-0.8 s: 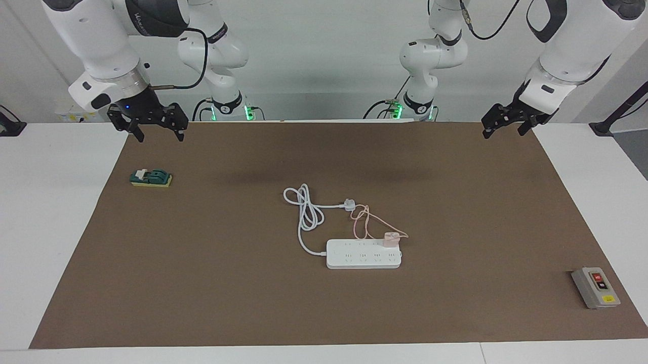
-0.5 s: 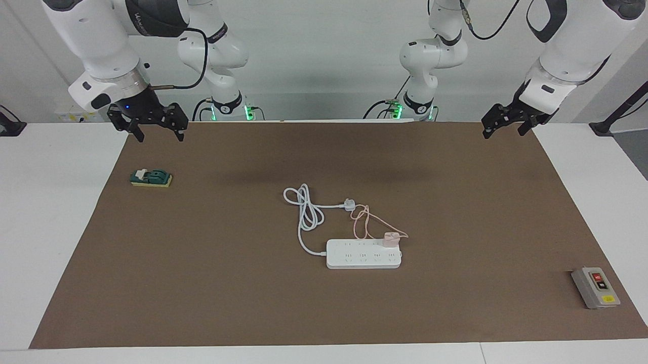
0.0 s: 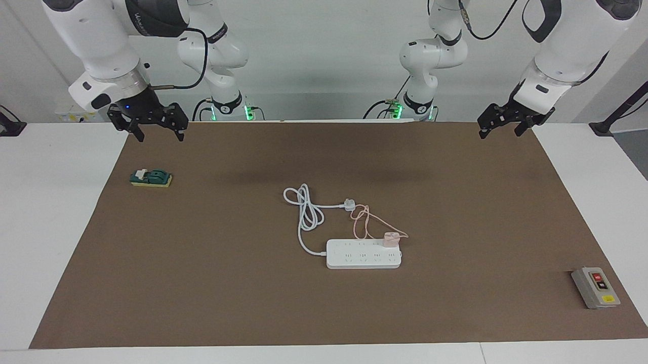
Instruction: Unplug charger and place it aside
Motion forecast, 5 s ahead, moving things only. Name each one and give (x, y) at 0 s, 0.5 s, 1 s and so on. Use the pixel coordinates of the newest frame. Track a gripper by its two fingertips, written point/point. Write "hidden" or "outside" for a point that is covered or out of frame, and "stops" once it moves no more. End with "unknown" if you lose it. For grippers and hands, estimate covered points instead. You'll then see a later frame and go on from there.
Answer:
robot's left gripper: (484, 136)/(517, 133) (484, 135)/(516, 132) (487, 140)/(515, 131) (469, 166)/(484, 146) (455, 205)/(453, 178) (441, 229)/(431, 201) (421, 246)/(411, 218) (408, 252)/(398, 224) (399, 252)/(389, 225) (393, 251)/(385, 225) (393, 249)/(387, 231)
robot's right gripper: (144, 139)/(180, 138) (159, 139)/(192, 139) (234, 159)/(257, 169) (288, 178)/(301, 197) (318, 202)/(327, 226) (333, 220)/(338, 246) (340, 229)/(345, 256) (341, 234)/(346, 261) (339, 240)/(344, 266) stops

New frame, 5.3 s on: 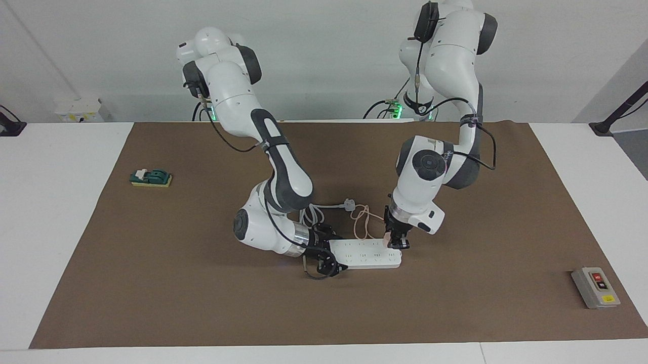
pink charger with cable: (392, 240) (392, 240) (411, 230) (458, 206) (516, 188) (503, 199) (494, 227) stops
robot's left gripper: (391, 246)/(389, 238) (392, 246)/(389, 237) (405, 241)/(402, 232) (461, 213)/(459, 204) (526, 191)/(526, 182) (513, 193)/(516, 180) (514, 193)/(525, 172) (506, 171)/(526, 156) (493, 145)/(520, 137) (490, 142)/(521, 139) (486, 142)/(517, 140)
robot's right gripper: (341, 242)/(345, 267) (341, 242)/(345, 267) (341, 242)/(345, 267) (341, 242)/(345, 267) (334, 236)/(338, 264) (266, 205)/(277, 229) (200, 177)/(225, 187) (144, 143)/(180, 142) (133, 128)/(170, 127) (129, 136)/(167, 136) (130, 135)/(168, 134)

